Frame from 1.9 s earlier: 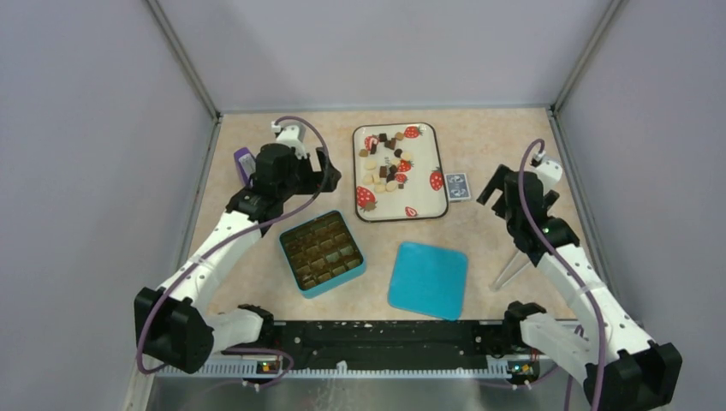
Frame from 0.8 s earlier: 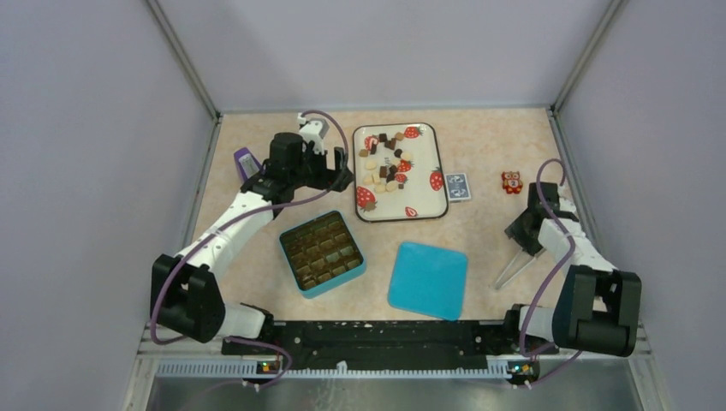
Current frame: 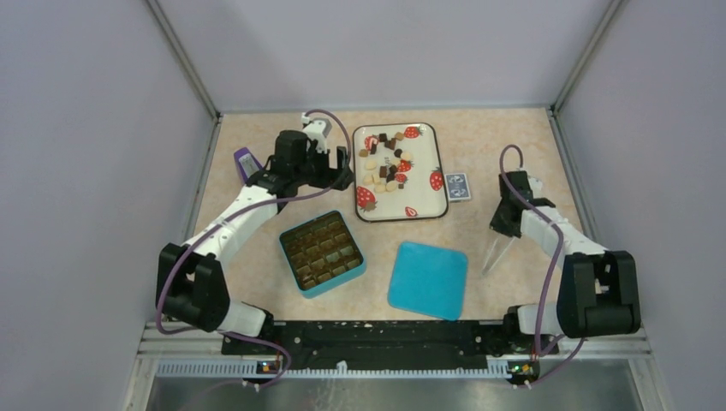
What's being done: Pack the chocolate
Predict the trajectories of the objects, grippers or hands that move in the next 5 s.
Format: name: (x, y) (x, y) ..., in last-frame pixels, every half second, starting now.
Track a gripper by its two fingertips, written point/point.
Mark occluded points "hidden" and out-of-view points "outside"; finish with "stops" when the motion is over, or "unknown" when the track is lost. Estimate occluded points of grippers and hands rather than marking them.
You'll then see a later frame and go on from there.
metal tongs: (500, 242) (487, 223) (484, 223) (482, 222) (481, 221) (474, 213) (443, 166) (416, 199) (403, 213) (400, 213) (398, 215)
robot's left gripper: (326, 172)/(354, 177) (324, 174)/(352, 179) (321, 187)/(349, 191) (326, 192)/(354, 193) (334, 195)/(361, 194) (336, 195)/(362, 194) (326, 182)/(355, 181) (294, 179)/(326, 175) stops
robot's right gripper: (501, 230)/(501, 231) (483, 210)/(484, 210) (466, 202)/(487, 201) (470, 223)/(498, 228) (469, 218)/(487, 223) (479, 223)/(481, 223) (445, 174)/(448, 174) (403, 217)/(412, 214) (399, 218)/(411, 214) (397, 215)/(409, 210) (392, 222)/(403, 216)

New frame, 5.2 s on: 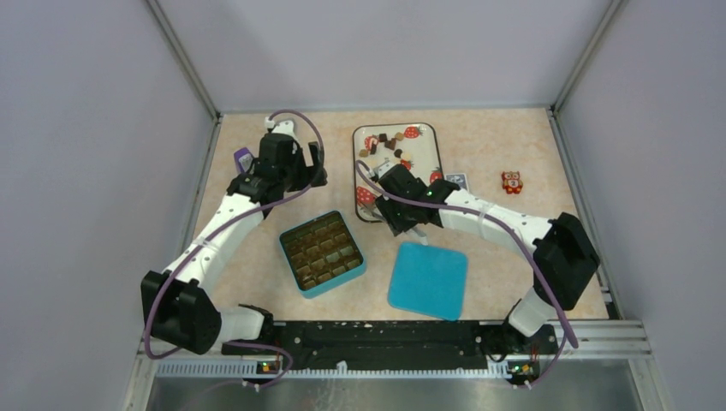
metal tongs: (397, 216) (399, 217) (399, 215) (399, 214) (394, 216) (366, 223) (358, 232) (357, 233) (361, 225) (397, 203) (413, 210)
caramel-coloured chocolate: hidden hidden hidden hidden (370, 190) (330, 205) (323, 219) (322, 226) stops
robot's left gripper: (293, 179)/(325, 173) (296, 178)/(327, 173) (295, 178)/(326, 173) (290, 177)/(322, 172) (284, 176)/(316, 170) (259, 162)/(290, 152) stops
robot's right gripper: (393, 227)/(403, 220) (395, 227)/(403, 222) (398, 226)/(406, 221) (396, 221)/(404, 216) (395, 218)/(403, 213) (364, 228)/(371, 221) (356, 238)/(362, 232) (355, 240)/(362, 232) (356, 232)/(359, 228) (406, 204)/(415, 201) (410, 217)/(421, 214)

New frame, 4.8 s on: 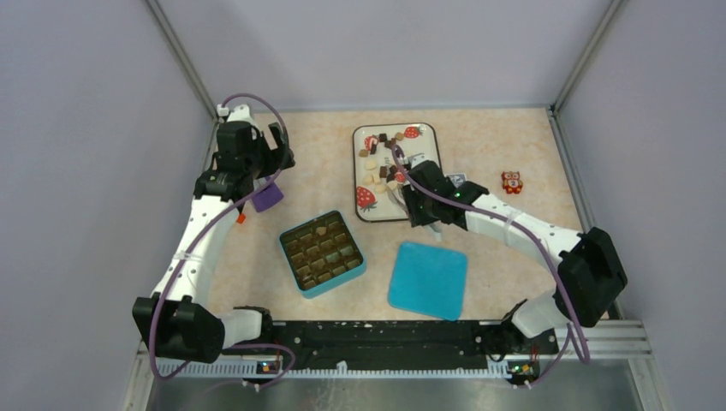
metal tongs: (415, 210) (410, 211) (411, 213) (412, 209) (398, 216) (377, 238) (367, 250) (367, 250) (385, 236) (417, 211) (424, 207)
oval white chocolate: (391, 186) (391, 186) (391, 185) (390, 181) (367, 188) (335, 217) (324, 235) (325, 240) stops
robot's right gripper: (412, 217)/(422, 213) (408, 217)/(419, 213) (409, 217)/(417, 214) (411, 212)/(420, 209) (404, 215)/(412, 210) (375, 246)/(381, 239) (370, 258)/(375, 251) (368, 257)/(374, 248) (370, 249)/(372, 245) (420, 201)/(426, 200) (421, 212)/(430, 210)

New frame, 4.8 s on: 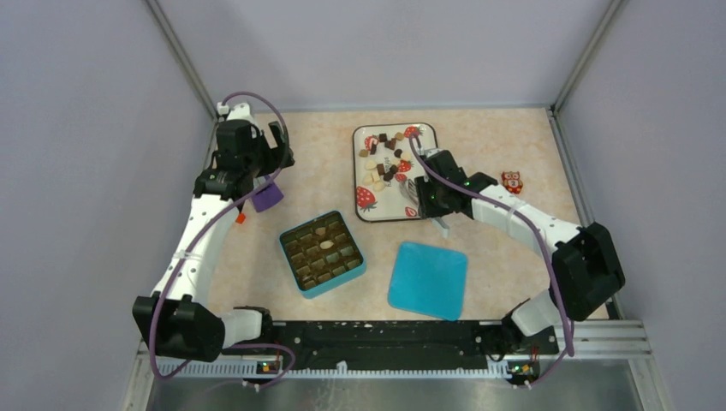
metal tongs: (424, 207) (423, 208) (422, 209) (421, 210) (421, 208) (412, 210) (386, 242) (378, 258) (379, 260) (395, 224) (409, 196)
square brown chocolate: (402, 185) (402, 185) (402, 185) (402, 185) (401, 182) (385, 182) (344, 222) (333, 243) (335, 249) (334, 254) (332, 258)
robot's right gripper: (422, 212)/(431, 210) (420, 215)/(429, 213) (421, 214)/(428, 212) (420, 216)/(427, 213) (420, 213)/(427, 211) (416, 212)/(423, 209) (382, 251)/(387, 245) (379, 266)/(383, 260) (379, 268)/(384, 260) (387, 219)/(392, 216) (408, 206)/(417, 204)

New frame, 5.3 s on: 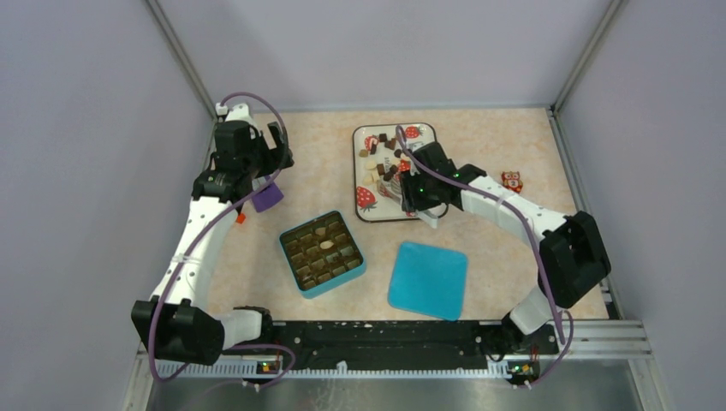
metal tongs: (407, 203) (402, 209) (400, 209) (401, 208) (399, 210) (392, 237) (388, 276) (385, 275) (386, 269) (393, 234) (413, 203)
oval white chocolate: (380, 187) (380, 187) (380, 187) (380, 183) (371, 183) (354, 214) (344, 262) (339, 263) stops
robot's right gripper: (405, 207)/(416, 204) (399, 217)/(411, 211) (396, 213)/(408, 207) (400, 212)/(409, 208) (403, 212)/(412, 207) (384, 243)/(391, 236) (388, 280)/(393, 271) (384, 279)/(390, 271) (382, 281)/(388, 271) (390, 240)/(394, 237) (415, 210)/(425, 207)

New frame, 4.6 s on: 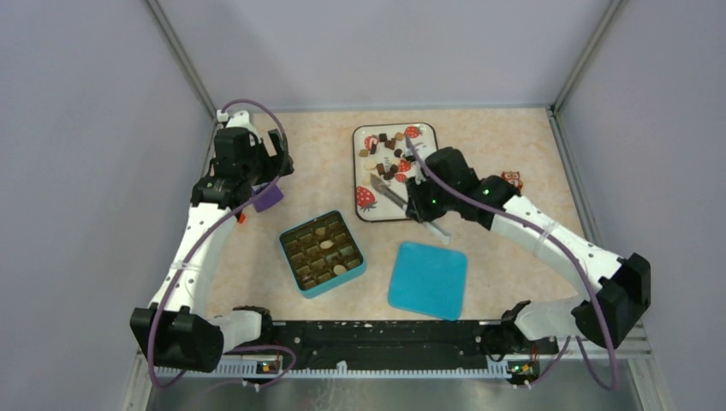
metal tongs: (410, 209) (414, 201) (407, 196) (407, 196) (406, 196) (400, 202) (375, 228) (370, 232) (383, 214) (401, 190) (403, 197)
dark chocolate piece: (389, 177) (389, 177) (389, 177) (387, 175) (384, 173) (374, 178) (338, 207) (333, 213) (333, 220) (335, 227) (335, 227)
robot's right gripper: (407, 214)/(412, 212) (415, 207)/(426, 204) (408, 202)/(419, 199) (404, 201)/(413, 197) (406, 201)/(414, 198) (401, 206)/(410, 201) (373, 236)/(380, 228) (369, 237)/(375, 230) (369, 237)/(374, 231) (396, 193)/(400, 191) (403, 203)/(411, 200)

